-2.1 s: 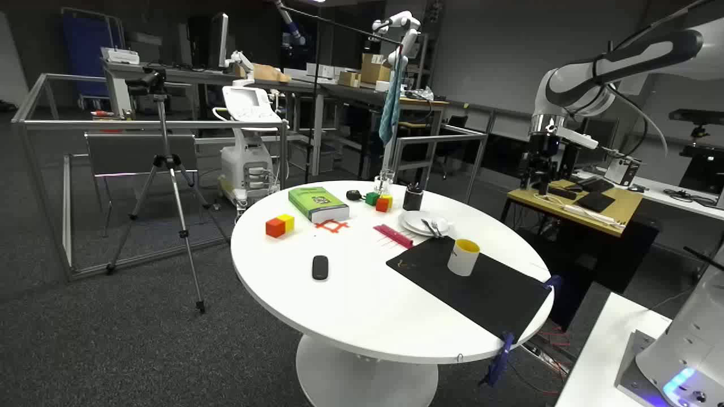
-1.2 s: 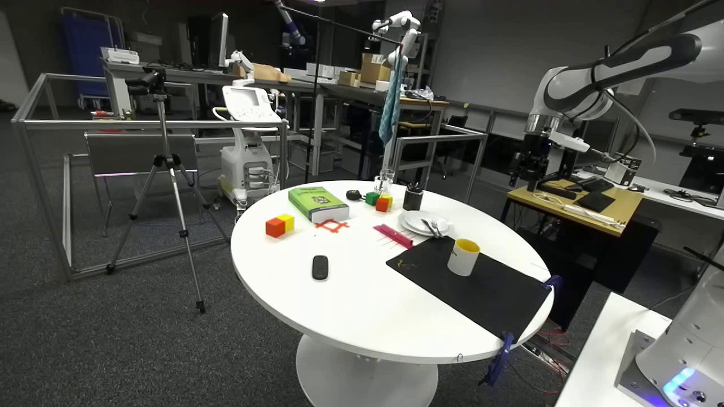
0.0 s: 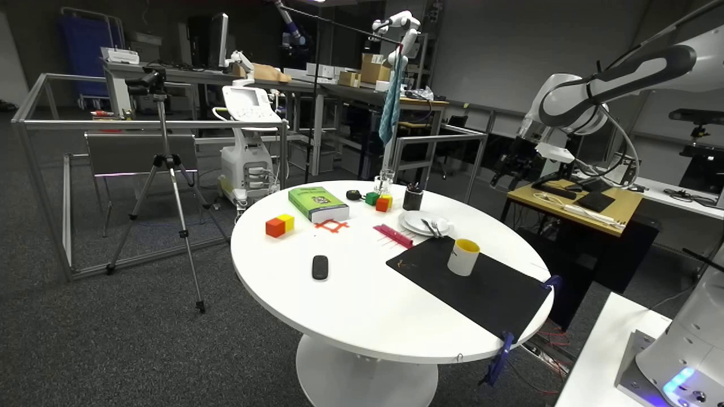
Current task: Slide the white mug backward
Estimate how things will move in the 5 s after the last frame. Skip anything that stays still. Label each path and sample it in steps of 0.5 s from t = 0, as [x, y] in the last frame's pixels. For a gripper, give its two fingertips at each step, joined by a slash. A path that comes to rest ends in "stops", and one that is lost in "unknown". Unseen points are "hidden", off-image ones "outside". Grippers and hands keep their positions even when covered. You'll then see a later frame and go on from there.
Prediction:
gripper: [510, 190]/[493, 188] [494, 208]/[476, 208] [480, 218]/[466, 221] [473, 222]/[461, 226] [467, 225]/[454, 229] [465, 230]/[452, 234] [462, 235]/[453, 239] [458, 238]/[456, 239] [460, 240]/[460, 240] [463, 243]/[463, 243] [467, 244]/[466, 244]

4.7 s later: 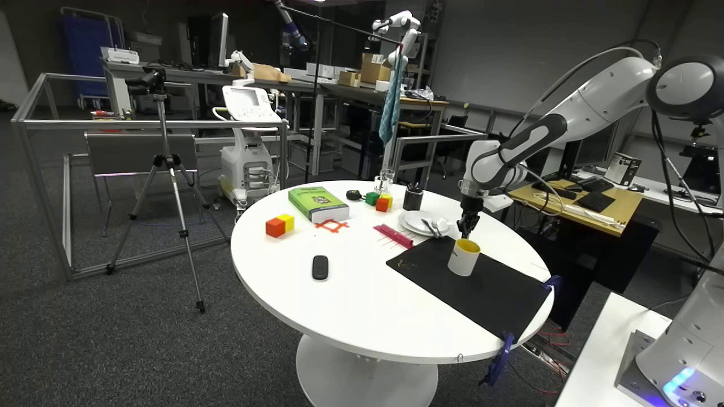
gripper: [464, 243]/[463, 243] [471, 246]/[470, 246] [475, 249]/[475, 249] [475, 249]/[475, 249] [475, 248]/[475, 249] [474, 247]/[474, 247] [466, 241]/[466, 242] [454, 236]/[454, 236] [446, 238]/[446, 238] [447, 244]/[447, 244] [452, 248]/[452, 248]

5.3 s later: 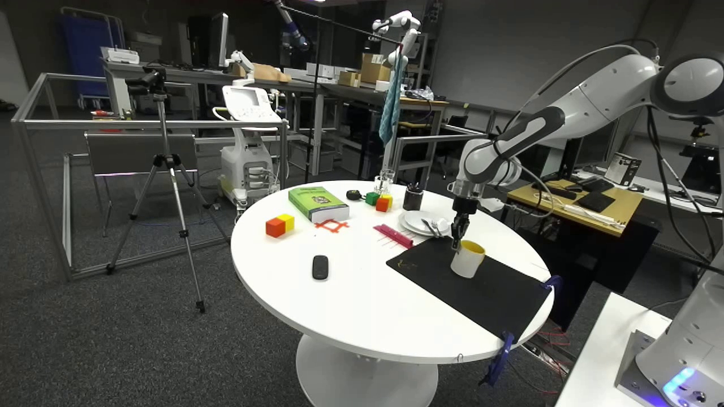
gripper: [455, 249]/[455, 249] [461, 252]/[461, 252] [461, 251]/[461, 251] [456, 248]/[456, 248] [453, 245]/[453, 245] [454, 240]/[454, 240] [456, 243]/[456, 243] [461, 250]/[460, 250] [463, 253]/[463, 253] [465, 255]/[465, 255] [469, 258]/[469, 258]

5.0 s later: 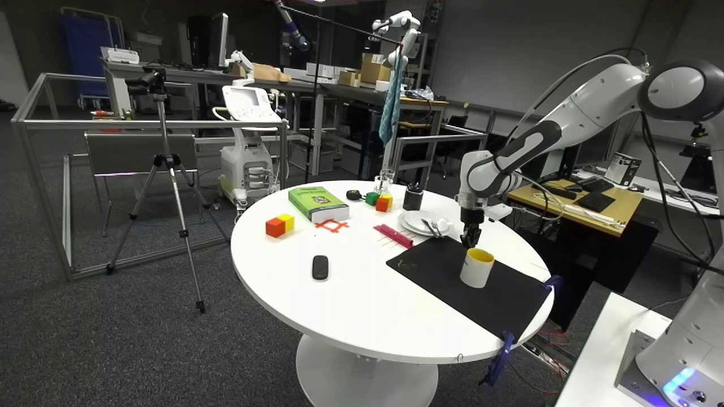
white mug with yellow interior: [477, 268] [477, 268] [477, 268] [477, 268] [477, 268] [480, 270] [484, 271] [488, 272] [491, 273] stops
gripper: [469, 258]/[469, 258] [468, 257]/[468, 257] [459, 252]/[459, 252] [454, 254]/[454, 254] [456, 259]/[456, 259] [462, 263]/[462, 263] [467, 264]/[467, 264] [467, 264]/[467, 264] [477, 267]/[477, 267] [478, 263]/[478, 263] [467, 240]/[467, 240]

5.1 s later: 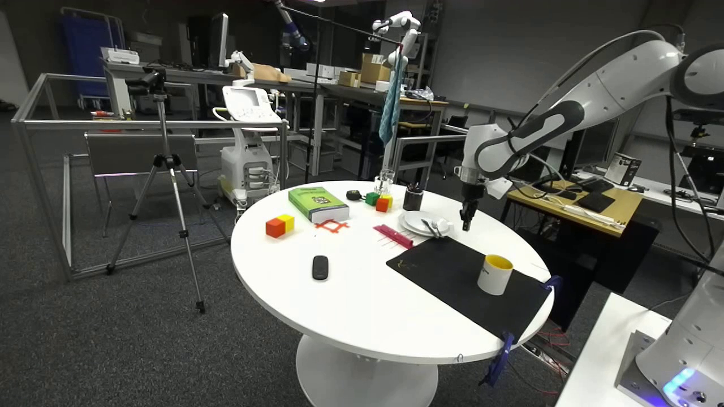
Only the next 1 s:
gripper: [465, 230]/[465, 230] [479, 194]/[479, 194] [512, 174]/[512, 174]

